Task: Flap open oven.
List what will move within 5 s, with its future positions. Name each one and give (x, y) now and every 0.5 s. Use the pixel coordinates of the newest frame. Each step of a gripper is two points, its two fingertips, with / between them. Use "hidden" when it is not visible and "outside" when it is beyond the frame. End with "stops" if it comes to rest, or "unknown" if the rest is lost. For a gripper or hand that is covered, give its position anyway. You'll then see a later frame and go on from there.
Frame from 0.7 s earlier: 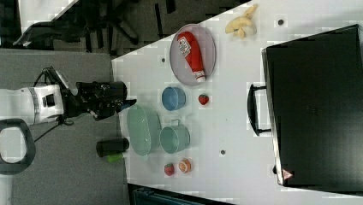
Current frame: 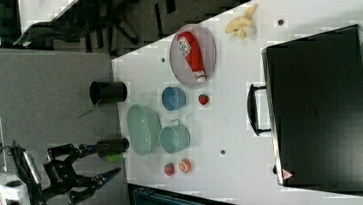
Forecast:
oven door with black handle: (269, 109) (269, 109) (269, 109) (269, 109) (269, 109) (269, 109) (269, 109) (268, 108) (265, 108) (261, 108) (257, 107)
robot gripper: (121, 169)/(108, 146) (151, 153)/(140, 137) (181, 137)/(173, 127) (211, 121)/(205, 118) (244, 119)/(238, 118) (258, 118)/(259, 116) (261, 115)/(267, 113) (257, 110)/(262, 109) (253, 109)/(257, 109) (248, 111)/(252, 110) (243, 112)/(246, 112)

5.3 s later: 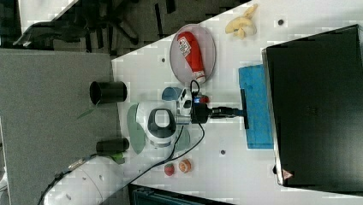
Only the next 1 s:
robot gripper: (243, 113)/(246, 113) (223, 107)/(227, 106) (203, 100)/(208, 99)

